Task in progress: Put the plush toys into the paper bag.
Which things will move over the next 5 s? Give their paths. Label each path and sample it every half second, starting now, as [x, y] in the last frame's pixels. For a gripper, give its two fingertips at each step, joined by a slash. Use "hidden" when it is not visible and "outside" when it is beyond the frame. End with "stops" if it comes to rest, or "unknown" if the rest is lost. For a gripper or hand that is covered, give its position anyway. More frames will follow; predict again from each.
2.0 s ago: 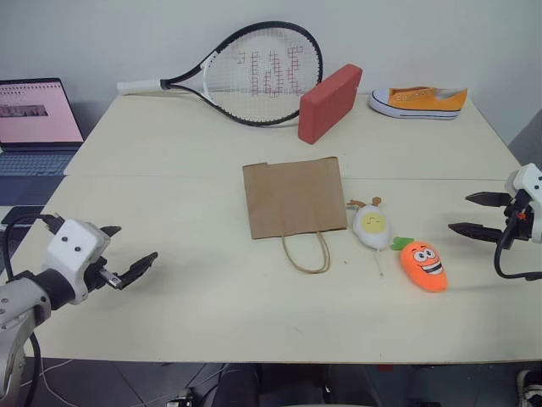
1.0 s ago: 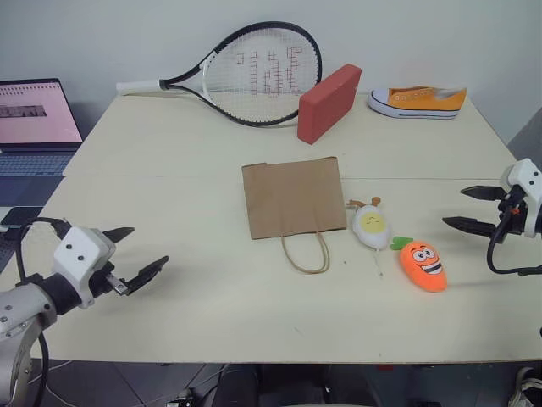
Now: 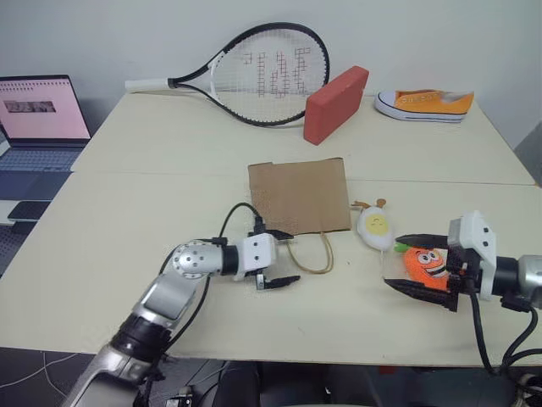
brown paper bag: [297, 198] [297, 198] [299, 196] [301, 194] [302, 194] [304, 193] [304, 192] [297, 181] [300, 185] [304, 187] [305, 191]
left gripper: [294, 237]/[300, 277] [307, 226]/[313, 265] [312, 224]/[315, 245] [317, 222]/[317, 225] [318, 204]/[318, 207] [319, 187]/[319, 191] [318, 169]/[318, 172] [307, 85]/[308, 89] [310, 145]/[310, 148] [320, 165]/[320, 168] [321, 180]/[321, 183]
right gripper: [395, 240]/[384, 281] [388, 254]/[377, 295] [375, 251]/[365, 283] [362, 249]/[354, 270] [323, 230]/[320, 233] [311, 226]/[308, 228] [307, 222]/[304, 225] [307, 222]/[303, 224] [305, 219]/[302, 221] [346, 203]/[337, 217] [377, 220]/[360, 240]

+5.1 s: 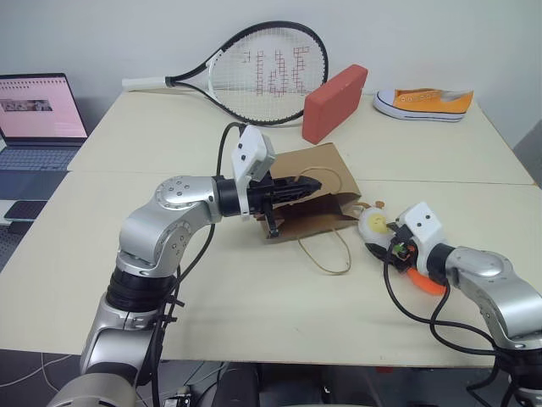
fried egg plush toy: [376, 226] [385, 220] [365, 229] [335, 220] hidden hidden [315, 193] stops
orange carrot plush toy: [425, 268] [426, 269] [426, 269] [426, 269] hidden hidden [426, 268] [420, 265] [399, 253] [378, 241] [325, 223]
left gripper: [321, 183]/[321, 187] [319, 181]/[319, 185] [328, 173]/[328, 176] [333, 180]/[333, 184] [333, 191]/[333, 194] [331, 190]/[331, 194] [327, 176]/[327, 179] [329, 177]/[329, 180] [329, 173]/[329, 176] [328, 168]/[328, 171] [335, 168]/[335, 171]
right gripper: [384, 224]/[365, 244] [388, 227]/[381, 234] [376, 227]/[370, 238] [343, 213]/[338, 226] [326, 199]/[320, 213] [323, 194]/[313, 212] [374, 193]/[350, 222] [438, 235]/[416, 263] [415, 233]/[398, 253] [391, 232]/[379, 243] [334, 215]/[325, 224]

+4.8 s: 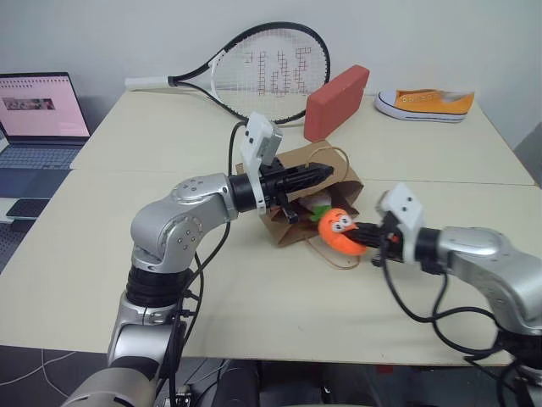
brown paper bag: [302, 192] [303, 192] [305, 192] [306, 192] [305, 192] [304, 192] [313, 193] [322, 193] stops
fried egg plush toy: [313, 197] hidden hidden [318, 201] [317, 201] [317, 201] [328, 199] [339, 196] [340, 195] hidden hidden
orange carrot plush toy: [340, 231] [302, 212] [297, 206] [296, 205] [296, 205] [296, 205] [306, 206] [317, 207] [318, 205] hidden hidden
left gripper: [333, 168]/[333, 171] [337, 168]/[337, 171] [340, 166]/[340, 170] [341, 169]/[341, 172] [341, 170]/[341, 173] [340, 170]/[340, 174] [335, 146]/[335, 149] [331, 121]/[331, 124] [318, 115]/[327, 128] [273, 127]/[292, 153] [260, 163]/[282, 194]
right gripper: [351, 224]/[342, 232] [308, 201]/[300, 210] [305, 198]/[286, 220] [336, 204]/[319, 242] [373, 231]/[352, 258] [356, 241]/[352, 244] [375, 215]/[371, 219] [394, 190]/[390, 193] [399, 157]/[389, 167] [431, 135]/[410, 161] [414, 158]/[399, 201]

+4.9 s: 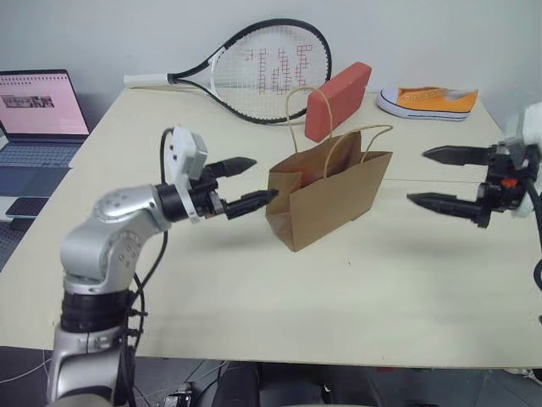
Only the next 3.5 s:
brown paper bag: [324, 192] [324, 192] [327, 193] [331, 194] [338, 204] [339, 213] stops
left gripper: [257, 161]/[279, 192] [272, 173]/[295, 199] [283, 178]/[302, 196] [295, 187]/[304, 195] [300, 191]/[303, 195] [299, 194]/[302, 204] [271, 194]/[278, 218] [223, 193]/[237, 228]
right gripper: [422, 153]/[406, 196] [381, 176]/[369, 223] [376, 177]/[364, 225] [376, 181]/[362, 228] [412, 181]/[395, 227] [439, 188]/[420, 233] [441, 188]/[423, 232] [449, 174]/[429, 218]

